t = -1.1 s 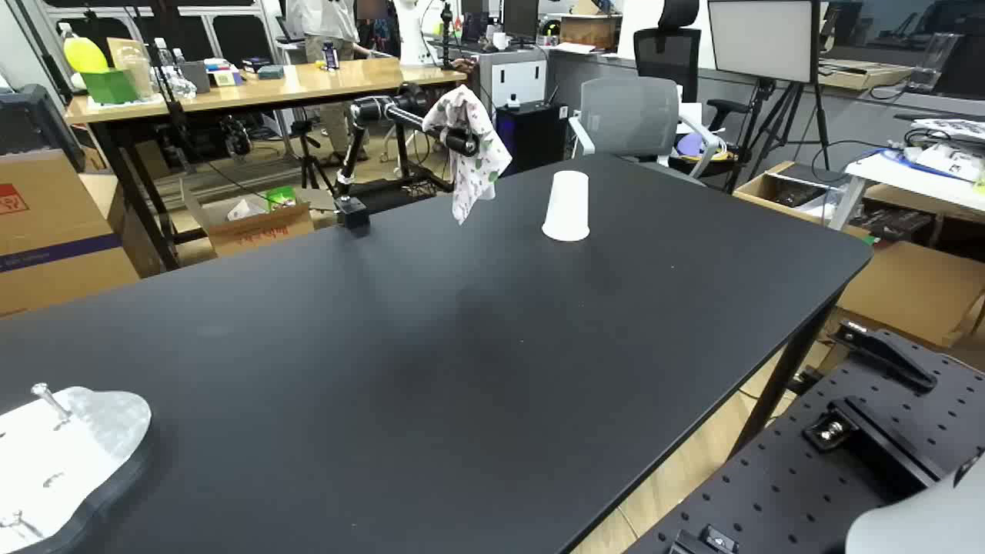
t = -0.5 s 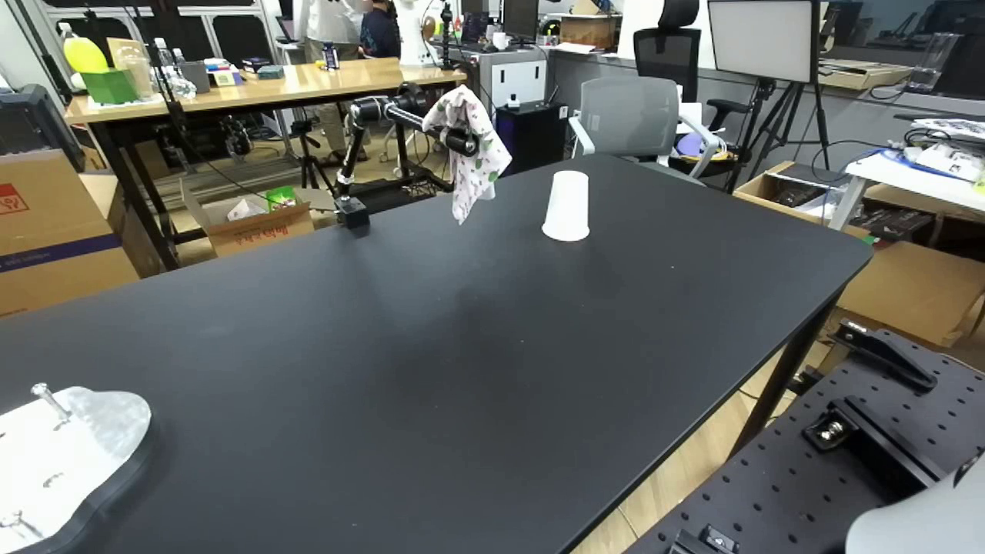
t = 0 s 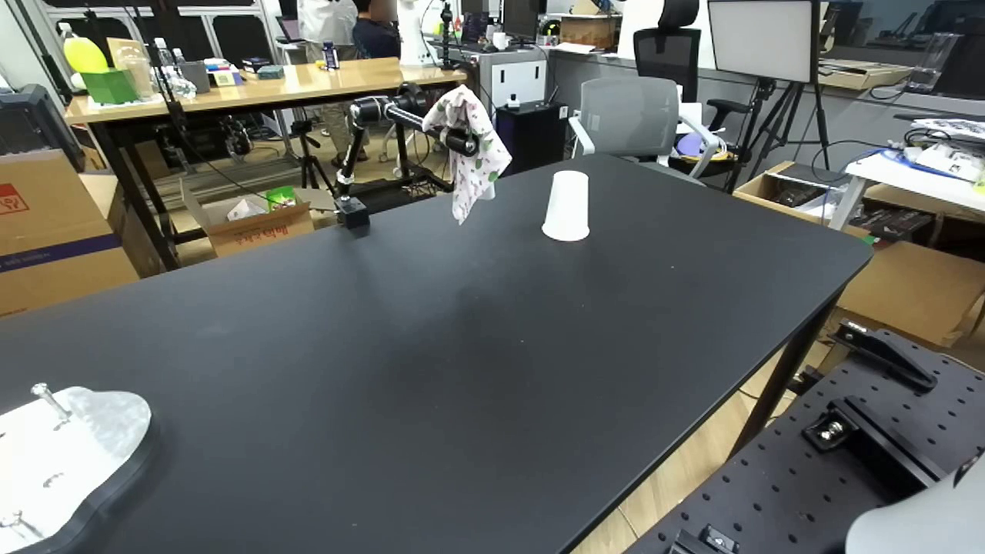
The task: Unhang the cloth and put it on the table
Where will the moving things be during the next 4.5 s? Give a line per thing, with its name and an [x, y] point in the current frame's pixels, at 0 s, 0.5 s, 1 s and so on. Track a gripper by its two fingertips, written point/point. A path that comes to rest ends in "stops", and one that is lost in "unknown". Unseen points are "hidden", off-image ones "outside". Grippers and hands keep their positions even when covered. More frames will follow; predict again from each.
white patterned cloth: [469, 151] [469, 151] [469, 151] [470, 152] [466, 149] [457, 161] [472, 244] [488, 306] [490, 308] [495, 312]
black robot gripper: outside [476, 63]/[547, 46] [452, 92]/[505, 78] [460, 104]/[481, 96] [464, 113]/[472, 108] [460, 142]/[468, 138] [479, 192]/[487, 187] [496, 222]/[503, 217] [486, 232]/[511, 219] [465, 238]/[522, 207]

